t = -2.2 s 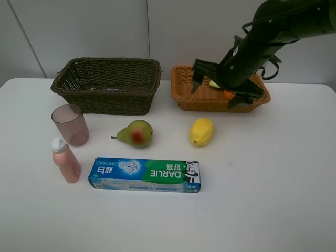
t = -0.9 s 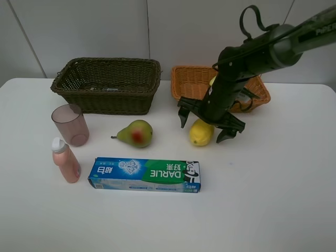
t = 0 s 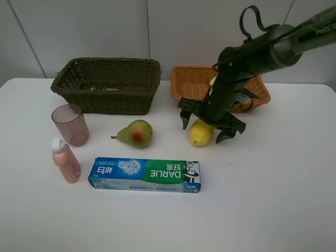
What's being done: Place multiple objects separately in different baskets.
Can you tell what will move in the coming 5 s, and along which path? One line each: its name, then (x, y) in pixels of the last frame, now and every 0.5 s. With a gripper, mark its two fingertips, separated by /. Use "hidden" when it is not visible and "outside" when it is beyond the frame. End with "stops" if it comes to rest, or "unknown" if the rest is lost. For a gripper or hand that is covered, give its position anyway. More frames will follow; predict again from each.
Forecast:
yellow lemon: (202, 132) (202, 132) (202, 132) (205, 125) (209, 108) (213, 92) (217, 76) (219, 77) (218, 80) (218, 80) (214, 82)
right gripper: (184, 130)/(216, 143) (189, 132)/(213, 141) (189, 131)/(213, 141) (191, 125)/(215, 135) (195, 108)/(220, 118) (201, 91)/(224, 98) (206, 74)/(227, 78) (208, 76)/(229, 80) (207, 79)/(228, 82) (207, 79)/(228, 82) (203, 79)/(229, 83)

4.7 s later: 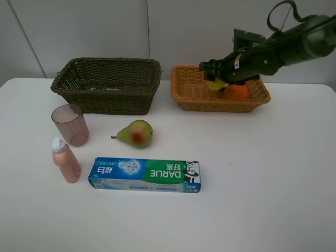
yellow lemon: (217, 80) (212, 84) (211, 86) (212, 86) (212, 86) (212, 86) (212, 86) (212, 86) (212, 86) hidden hidden
right gripper: (205, 79)/(228, 82) (202, 78)/(231, 84) (198, 77)/(231, 82) (195, 76)/(229, 80) (186, 79)/(217, 80) (158, 96)/(178, 90) (136, 115)/(148, 103) (129, 134)/(145, 118) (128, 139)/(144, 122) (128, 140)/(143, 123) (129, 146)/(143, 126)

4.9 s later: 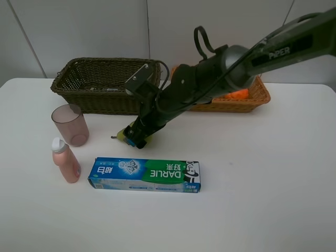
green and red pear: (136, 134) (136, 134) (135, 134) (134, 134) (134, 134) (132, 130) (136, 123) (153, 114) (179, 102) (198, 86) (205, 73)
right gripper: (129, 145)/(143, 125) (129, 147)/(143, 127) (128, 148)/(142, 128) (127, 147)/(139, 129) (126, 146)/(138, 129) (124, 141)/(136, 125) (129, 130)/(140, 116) (146, 118)/(157, 106) (172, 103)/(184, 93) (191, 86)/(204, 80) (197, 73)/(212, 69)

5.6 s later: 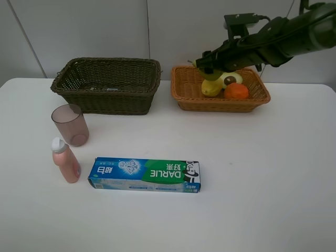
green and red pear: (208, 69) (209, 70) (209, 72) (204, 80) (194, 90) stops
right gripper: (199, 68)/(215, 64) (199, 69)/(215, 65) (199, 70)/(216, 66) (197, 71)/(218, 66) (194, 73)/(218, 67) (193, 67)/(216, 61) (207, 66)/(227, 60) (238, 79)/(250, 72) (262, 84)/(264, 74) outside outside

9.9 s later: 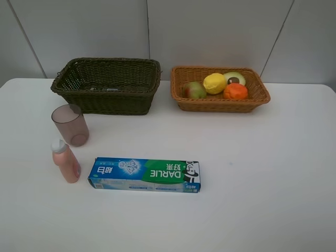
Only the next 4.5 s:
translucent pink cup: (71, 125) (71, 125) (71, 125) (71, 125) (71, 125) (68, 127) (69, 127) (62, 118) (52, 102) (49, 62)
left gripper: outside (33, 86)/(4, 78) (55, 104)/(19, 97) (64, 116)/(31, 109) (72, 130)/(43, 124) (64, 129)/(60, 127) (65, 129)/(62, 128) (57, 119)/(54, 118) (47, 103)/(44, 102) (43, 64)/(40, 63)

